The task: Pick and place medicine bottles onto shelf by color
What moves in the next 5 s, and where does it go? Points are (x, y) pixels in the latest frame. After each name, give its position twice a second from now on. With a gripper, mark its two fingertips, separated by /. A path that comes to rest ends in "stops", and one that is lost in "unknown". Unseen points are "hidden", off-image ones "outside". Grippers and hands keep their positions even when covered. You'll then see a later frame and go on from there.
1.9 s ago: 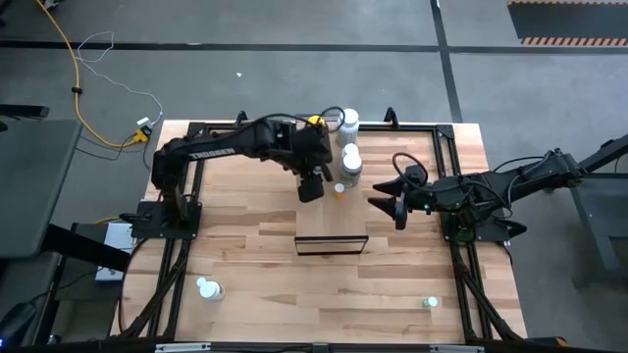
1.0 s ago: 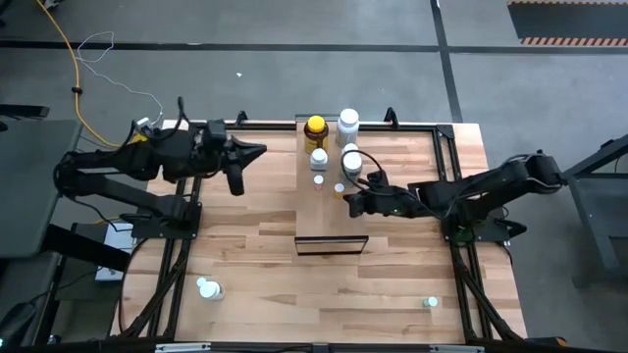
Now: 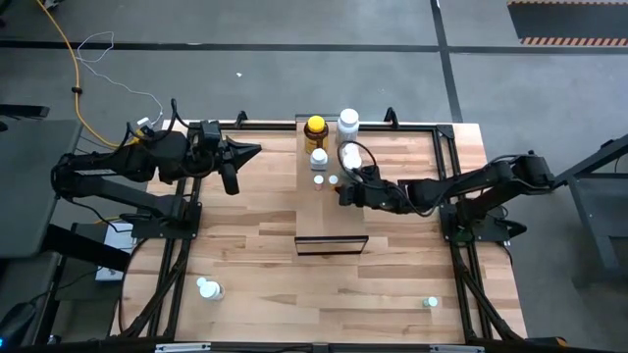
robot's left gripper: (262, 147)/(262, 147) (262, 147)/(262, 147) (266, 157)/(266, 157) (272, 182)/(272, 182) stops
robot's right gripper: (335, 189)/(335, 189) (334, 189)/(334, 189) (351, 209)/(351, 209) (367, 209)/(367, 209) (366, 209)/(366, 209) (368, 209)/(368, 207) (418, 278)/(424, 267) (430, 296)/(448, 290) (423, 306)/(441, 301) (428, 303)/(438, 301) (432, 308)/(439, 305)

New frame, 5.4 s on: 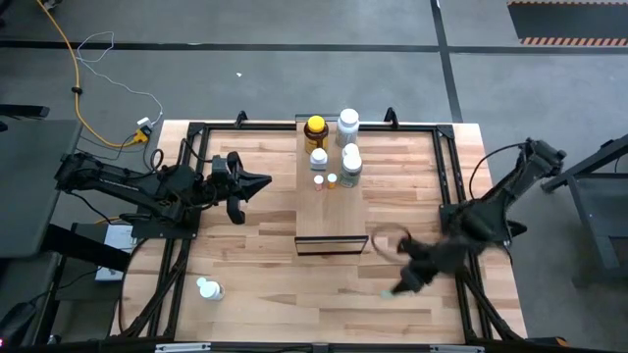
small light blue bottle: (389, 293) (363, 220) hidden hidden hidden hidden hidden (352, 195) stops
robot's right gripper: (394, 293)/(396, 291) (369, 209)/(372, 205) (357, 204)/(362, 200) (355, 202)/(360, 198) (353, 201)/(360, 196) (349, 199)/(359, 191) (350, 196)/(361, 188) (388, 217)/(394, 204) (381, 225)/(382, 220) (374, 198)/(374, 198) (374, 199)/(374, 199)

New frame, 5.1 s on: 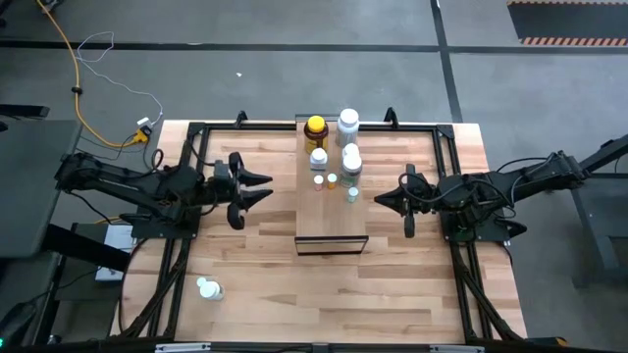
white medicine bottle: (212, 291) (212, 291) (212, 291) hidden hidden hidden hidden hidden hidden hidden (298, 210)
robot's left gripper: (272, 179)/(273, 189) (268, 175)/(270, 197) (240, 252)/(237, 273) (211, 278)/(204, 301) (211, 280)/(205, 302) (214, 282)/(207, 304) (216, 282)/(210, 303) (215, 284)/(210, 301) (215, 279)/(208, 295) (263, 202)/(265, 219) (298, 194)/(299, 211)

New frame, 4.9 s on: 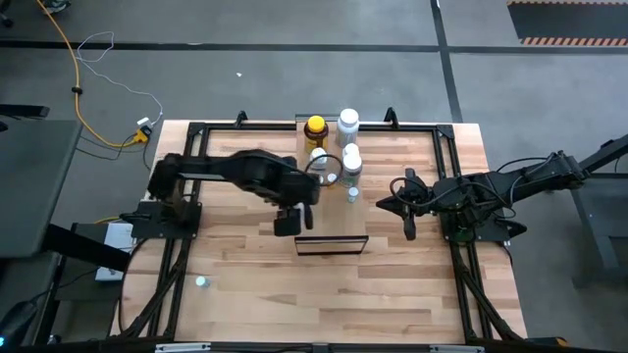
white medicine bottle: (298, 210) hidden hidden hidden hidden hidden (310, 198) stops
robot's left gripper: (295, 195)/(296, 212) (306, 191)/(305, 208) (311, 189)/(308, 205) (311, 188)/(308, 204) (313, 191)/(309, 207) (314, 187)/(309, 209) (313, 172)/(314, 197) (290, 164)/(297, 190) (266, 192)/(270, 213) stops
robot's right gripper: (376, 204)/(376, 204) (376, 200)/(376, 200) (376, 200)/(376, 200) (376, 199)/(376, 199) (376, 199)/(376, 199) (376, 200)/(376, 200) (376, 200)/(376, 200) (376, 199)/(376, 199) (376, 200)/(376, 199) (373, 189)/(373, 189) (374, 184)/(374, 184)

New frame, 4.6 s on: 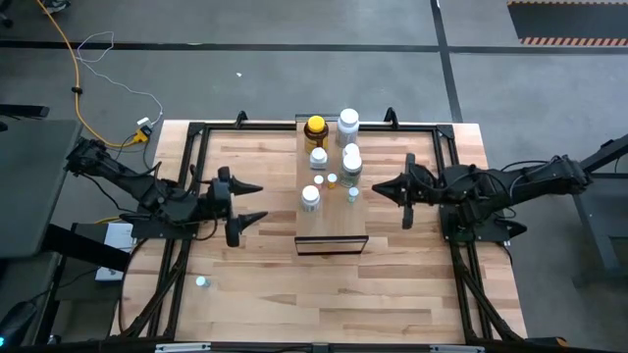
robot's left gripper: (264, 190)/(268, 212) (265, 194)/(267, 217) (240, 238)/(239, 259) (207, 271)/(201, 293) (204, 269)/(199, 290) (205, 270)/(202, 290) (203, 273)/(200, 291) (204, 273)/(202, 290) (204, 275)/(202, 288) (204, 278)/(202, 287) (215, 278)/(213, 286)

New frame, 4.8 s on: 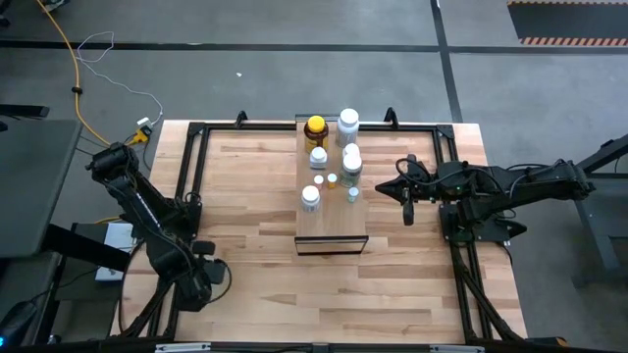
robot's left gripper: (208, 279)/(206, 287) (230, 273)/(228, 281) (267, 233)/(266, 242) (301, 214)/(299, 223) (310, 219)/(309, 227) (318, 222)/(312, 228) (320, 224)/(313, 227) (322, 226)/(315, 229) (315, 229)/(308, 232) stops

